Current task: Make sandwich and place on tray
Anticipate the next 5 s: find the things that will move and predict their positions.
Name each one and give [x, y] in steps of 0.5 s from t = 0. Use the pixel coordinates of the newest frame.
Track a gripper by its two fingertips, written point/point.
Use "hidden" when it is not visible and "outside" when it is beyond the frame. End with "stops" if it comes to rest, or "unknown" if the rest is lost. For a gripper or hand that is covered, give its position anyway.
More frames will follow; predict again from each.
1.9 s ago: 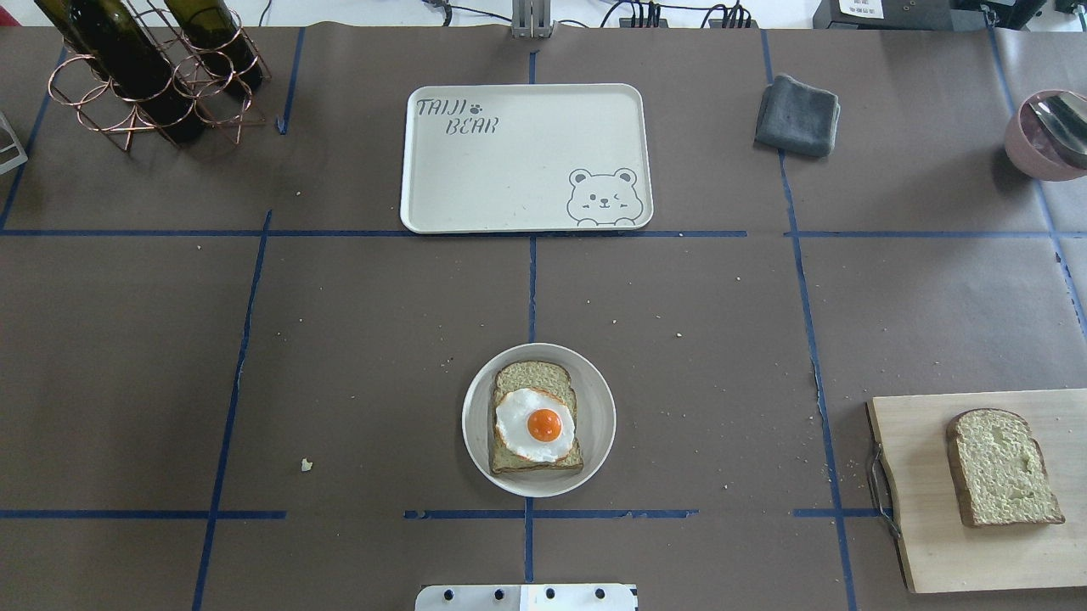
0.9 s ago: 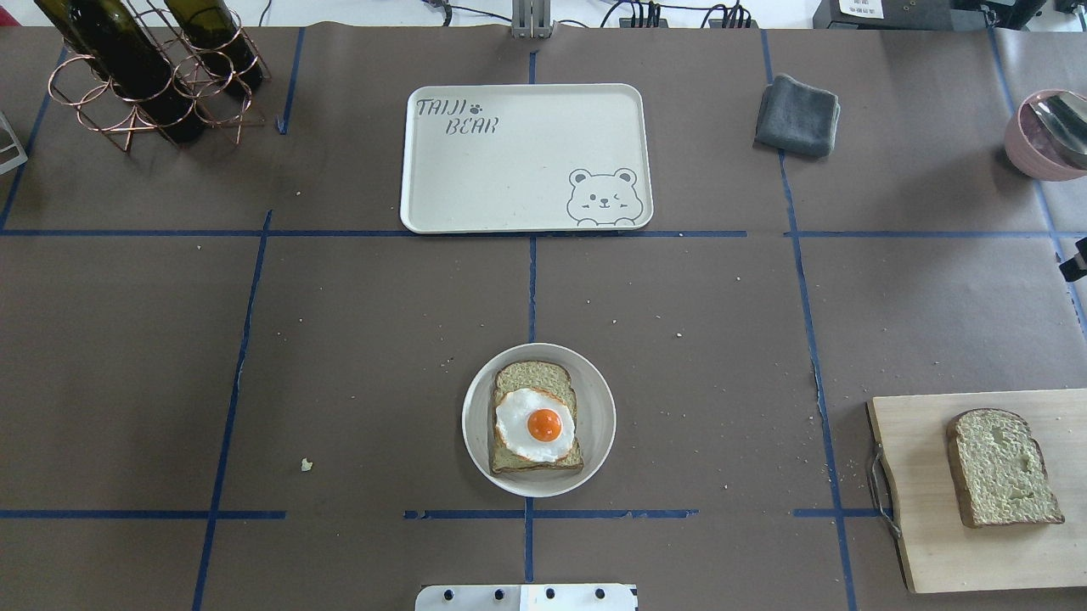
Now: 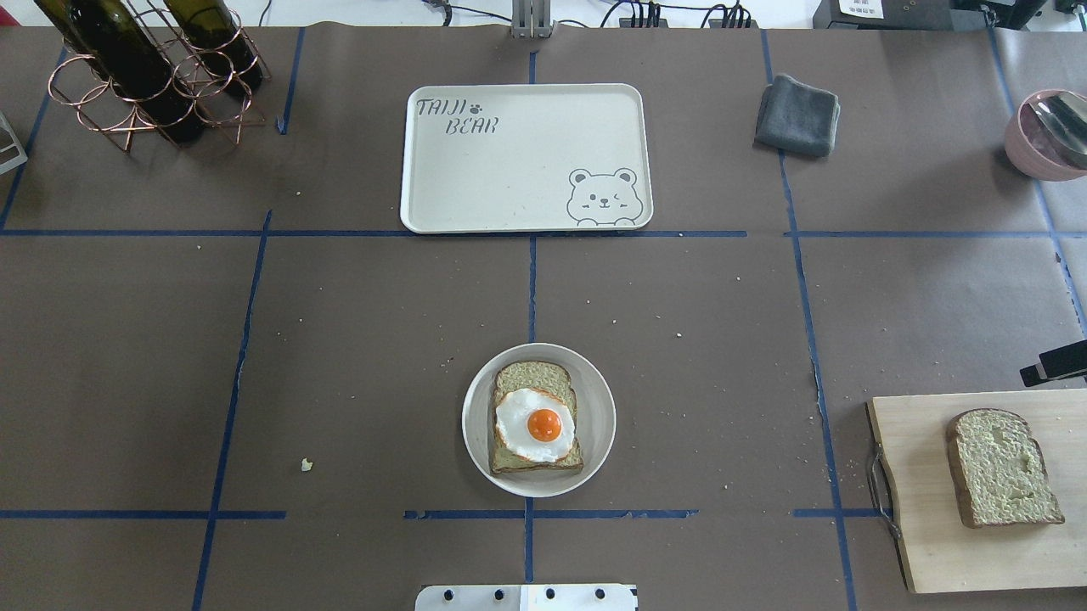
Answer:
plain bread slice: [1002, 468] [1002, 468] [1002, 468] [1002, 468] [1002, 468] [1003, 468] [1004, 468] [993, 470] [938, 444] [806, 369] [663, 368]
robot's right gripper: [1027, 377]/[1084, 377] [1011, 404]/[1062, 409] [1013, 434]/[1062, 440] [1020, 457]/[1064, 461] [1022, 465]/[1060, 469] [1025, 470]/[1055, 474] [1034, 473]/[1040, 474] [1025, 469]/[1030, 470] [986, 455]/[989, 456] [842, 371]/[845, 373] [670, 353]/[674, 355]

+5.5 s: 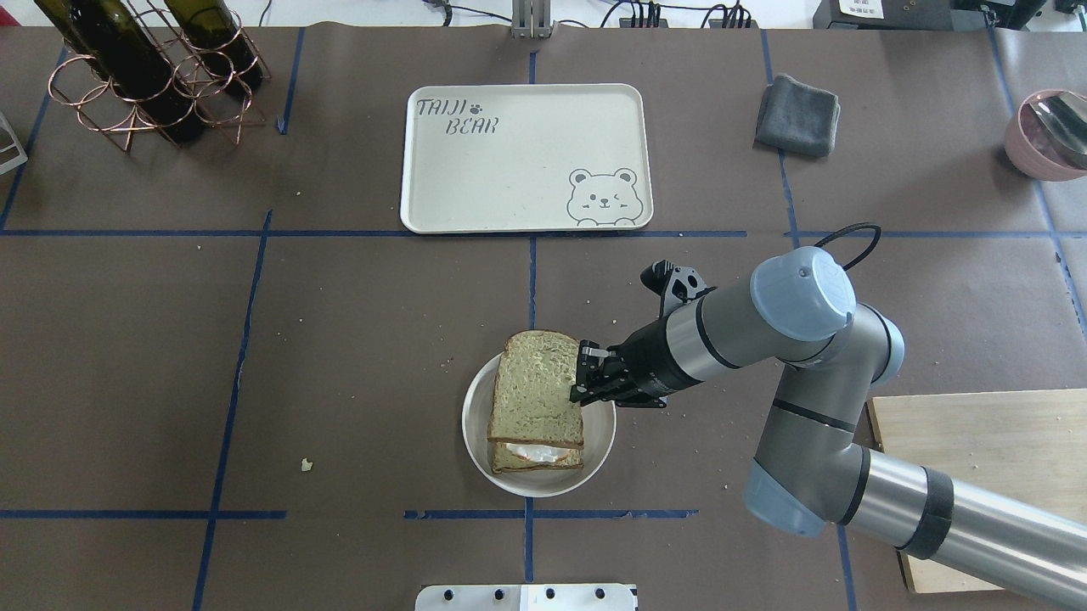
plain bread slice: [537, 389] [533, 407] stops
robot's left gripper: outside outside outside outside outside [107, 256]/[162, 253] [312, 346]/[363, 334] [412, 408]/[446, 400] [447, 443]/[472, 438] [458, 446]/[482, 441] [464, 445]/[480, 441]
robot's right gripper: [577, 393]/[581, 395] [572, 411]/[576, 413] [573, 419]/[577, 421] [568, 419]/[585, 427] [602, 357]/[654, 387] [735, 268]/[784, 307] [813, 250]/[860, 283] [830, 247]/[878, 277] stops

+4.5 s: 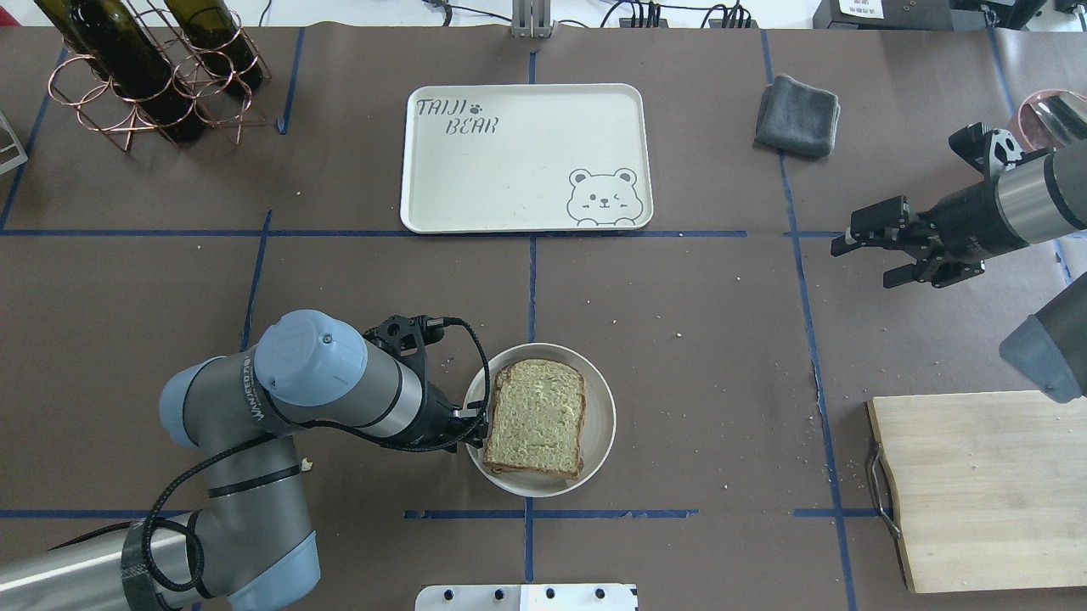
plain bread slice: [535, 417] [536, 415] [546, 398] [556, 381] [555, 290] [545, 179] [538, 134] stops
round white plate: [538, 419] [539, 417] [547, 400] [555, 383] [553, 297] [541, 190] [533, 143] stops
egg-topped bread slice: [535, 417] [536, 415] [544, 400] [552, 384] [550, 300] [539, 193] [531, 148] stops
robot's left gripper: [457, 446]/[481, 441] [463, 445]/[480, 441] [468, 443]/[480, 441] [487, 433]/[490, 432] [493, 341]/[496, 339] [503, 217]/[505, 215] [495, 191]/[497, 189] [495, 190]/[497, 188] [488, 195]/[498, 182] [401, 204]/[415, 193] [238, 202]/[256, 199]
robot's right gripper: [834, 251]/[882, 280] [836, 252]/[884, 281] [838, 253]/[885, 282] [836, 253]/[884, 282] [835, 253]/[883, 282] [834, 251]/[882, 280] [833, 251]/[881, 279] [832, 252]/[880, 280] [832, 251]/[880, 279] [839, 245]/[887, 273] [903, 221]/[957, 238]

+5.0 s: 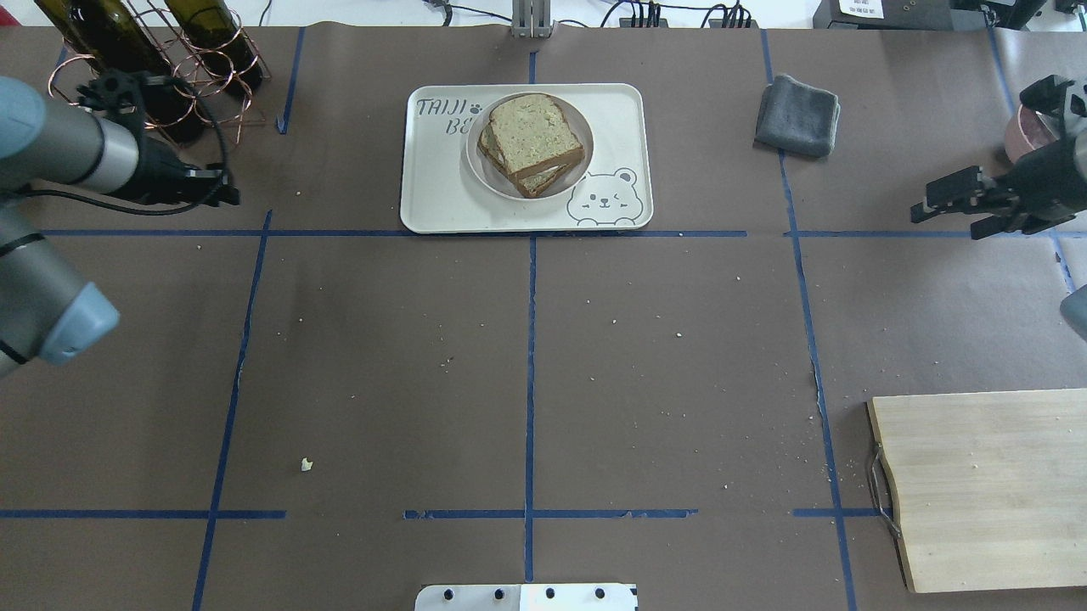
robot's left gripper: [224, 201]/[242, 198] outside/[21, 157] outside outside outside outside outside outside outside outside outside
robot's right gripper: [912, 218]/[967, 234] [1066, 186]/outside outside outside outside outside outside outside outside outside outside

